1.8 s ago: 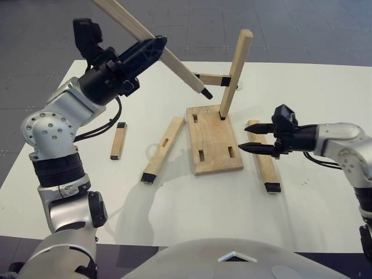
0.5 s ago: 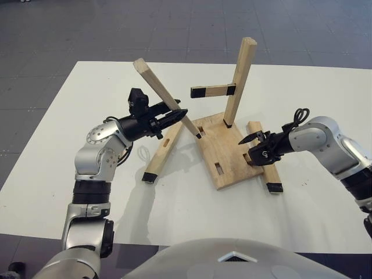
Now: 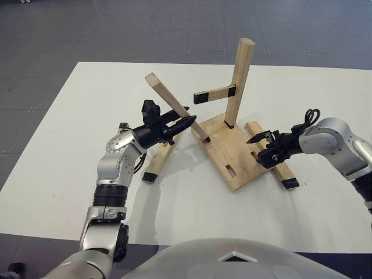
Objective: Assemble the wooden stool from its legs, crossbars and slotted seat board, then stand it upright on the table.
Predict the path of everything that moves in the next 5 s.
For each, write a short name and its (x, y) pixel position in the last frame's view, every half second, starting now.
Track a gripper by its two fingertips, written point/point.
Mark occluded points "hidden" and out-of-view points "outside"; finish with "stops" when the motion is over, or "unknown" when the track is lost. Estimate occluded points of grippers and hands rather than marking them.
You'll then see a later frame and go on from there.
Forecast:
wooden stool leg: (177, 107) (177, 105) (178, 107) (181, 106) (183, 105) (183, 104) (184, 103) (188, 103) (193, 101) (195, 100) (196, 99)
left gripper: (196, 116)/(189, 108) (196, 114)/(189, 105) (196, 117)/(189, 108) (198, 118)/(191, 109) (199, 117)/(191, 108) (200, 116)/(191, 107) (201, 116)/(193, 107) (204, 116)/(195, 107) (208, 116)/(199, 106) (210, 114)/(201, 105) (210, 118)/(201, 108)
right gripper: (256, 159)/(246, 142) (256, 159)/(246, 142) (256, 159)/(246, 142) (255, 159)/(247, 141) (252, 148)/(251, 127) (229, 88)/(237, 70) (202, 88)/(208, 79) (191, 65)/(195, 62) (197, 40)/(201, 37) (228, 85)/(233, 82) (261, 109)/(265, 106)

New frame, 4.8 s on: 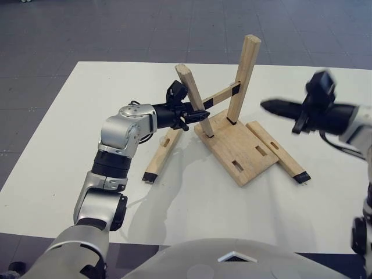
slotted wooden seat board: (236, 146) (237, 146) (238, 145) (237, 145) (231, 148) (227, 148) (225, 148) (225, 149) (225, 149) (222, 143) (216, 136)
wooden stool leg: (244, 79) (246, 78) (248, 77) (251, 78) (255, 82) (256, 84) (256, 85) (257, 86) (257, 87) (249, 80) (237, 72)
wooden crossbar with black ends: (220, 97) (222, 96) (223, 94) (225, 93) (226, 94) (226, 94) (226, 94) (226, 94) (226, 96) (220, 90) (209, 83)
wooden stool leg: (195, 100) (197, 98) (198, 96) (199, 94) (198, 90) (197, 88) (196, 87) (197, 88) (197, 90) (192, 85) (181, 80)
left gripper: (210, 113)/(201, 105) (210, 125)/(200, 113) (210, 136)/(199, 122) (208, 143)/(196, 127) (202, 136)/(187, 120) outside (214, 0)/(201, 0) outside (218, 28)/(198, 26) (128, 74)/(109, 65) (160, 90)/(140, 85)
right gripper: (260, 104)/(264, 101) (263, 117)/(267, 114) (265, 129)/(269, 126) (265, 144)/(269, 141) (258, 160)/(262, 157) (251, 158)/(254, 155) (246, 157)/(249, 155) (245, 157)/(248, 154) (244, 157)/(247, 154) (240, 147)/(244, 145) (255, 98)/(260, 96)

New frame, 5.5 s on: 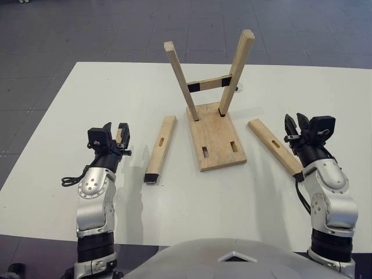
wooden crossbar with black ends: (121, 140) (118, 140) (148, 91) (199, 8) (244, 58) (249, 63) (272, 91) (295, 119) (292, 128) (285, 123) (284, 124)
left gripper: (126, 124)/(110, 122) (122, 141)/(110, 140) (152, 100)/(139, 97) (204, 22)/(188, 12) (231, 78)/(222, 63) (233, 85)/(225, 70) (226, 103)/(219, 86) (220, 121)/(214, 102) (220, 126)/(213, 106) stops
right gripper: (287, 114)/(298, 113) (280, 118)/(290, 116) (268, 103)/(280, 103) (252, 77)/(267, 77) (256, 27)/(267, 28) (252, 40)/(263, 42) (272, 74)/(281, 74) (291, 108)/(299, 106) (287, 118)/(295, 115) (279, 114)/(287, 110) (278, 115)/(285, 111)

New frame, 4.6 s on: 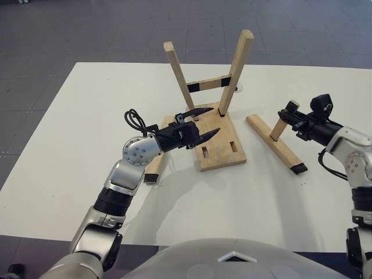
left gripper: (220, 128)/(213, 108) (220, 129)/(213, 109) (220, 129)/(213, 109) (220, 129)/(213, 110) (219, 130)/(212, 110) (219, 130)/(212, 111) (218, 131)/(211, 111) (217, 131)/(211, 112) (217, 130)/(210, 111) (213, 118)/(203, 100) (212, 116)/(201, 98)
right gripper: (278, 113)/(285, 109) (278, 115)/(285, 112) (278, 118)/(285, 115) (282, 95)/(292, 91) (288, 64)/(301, 59) (284, 59)/(298, 54) (273, 72)/(286, 67) (262, 85)/(273, 79) (290, 49)/(304, 45) (295, 107)/(314, 102) (279, 155)/(298, 148)

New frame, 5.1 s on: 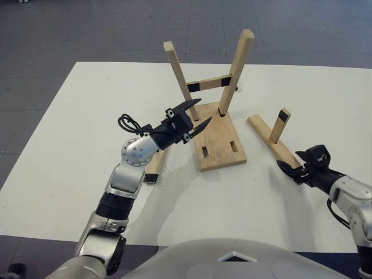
wooden stool leg: (277, 146) (277, 146) (287, 56) (258, 49) (226, 57) (214, 59) (213, 60) (177, 71) (183, 86) (189, 101) (195, 116)
wooden crossbar with black ends: (280, 126) (280, 126) (327, 34) (304, 18) (278, 22) (269, 28) (259, 24) (217, 46) (220, 69) (222, 92) (227, 114)
left gripper: (212, 117)/(202, 99) (212, 92)/(198, 73) (230, 70)/(215, 59) (236, 62)/(225, 60) (244, 69)/(234, 68) (240, 74)/(230, 72) (231, 63)/(222, 63) (198, 82)/(189, 80) (200, 97)/(193, 91) (203, 112)/(196, 102) (207, 129)/(200, 116)
right gripper: (277, 160)/(295, 152) (276, 157)/(290, 152) (290, 92)/(303, 86) (273, 90)/(282, 81) (252, 101)/(260, 89) (247, 107)/(254, 94) (246, 115)/(250, 96) (255, 153)/(260, 140) (246, 154)/(252, 141) (238, 154)/(245, 141) (234, 156)/(241, 142)

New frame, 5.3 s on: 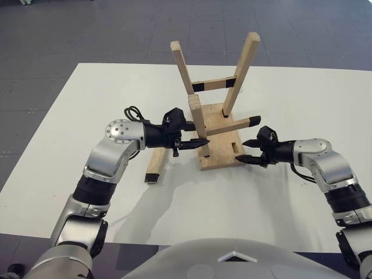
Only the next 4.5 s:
slotted wooden seat board: (217, 137) (219, 137) (219, 136) (220, 136) (217, 125) (215, 117) (215, 117) (214, 116) (209, 117) (208, 117)
wooden stool leg: (241, 74) (242, 74) (244, 73) (244, 73) (248, 66) (252, 61) (252, 61) (252, 60) (249, 64) (249, 65)
wooden crossbar with black ends: (213, 84) (215, 84) (216, 83) (216, 83) (221, 73) (225, 66) (225, 65) (226, 65) (223, 66) (223, 66)
wooden stool leg: (185, 80) (187, 80) (188, 78) (188, 78) (195, 66) (200, 58) (200, 57) stops
wooden stool leg: (199, 125) (201, 133) (199, 132) (198, 132) (191, 113) (186, 100) (186, 99) (186, 98) (172, 94) (168, 93)
wooden crossbar with black ends: (233, 126) (235, 133) (234, 132) (234, 132) (225, 117) (219, 107) (219, 107) (219, 107) (202, 106) (198, 105)
left gripper: (210, 141)/(203, 126) (212, 148)/(203, 131) (208, 153)/(201, 135) (203, 168)/(196, 150) (198, 151)/(187, 135) outside outside outside (218, 65)/(211, 60) outside
right gripper: (235, 158)/(242, 144) (236, 159)/(243, 144) (236, 159)/(244, 145) (244, 162)/(252, 149) (243, 164)/(252, 151) (245, 156)/(255, 144) (251, 142)/(265, 131) (257, 128)/(275, 118) stops

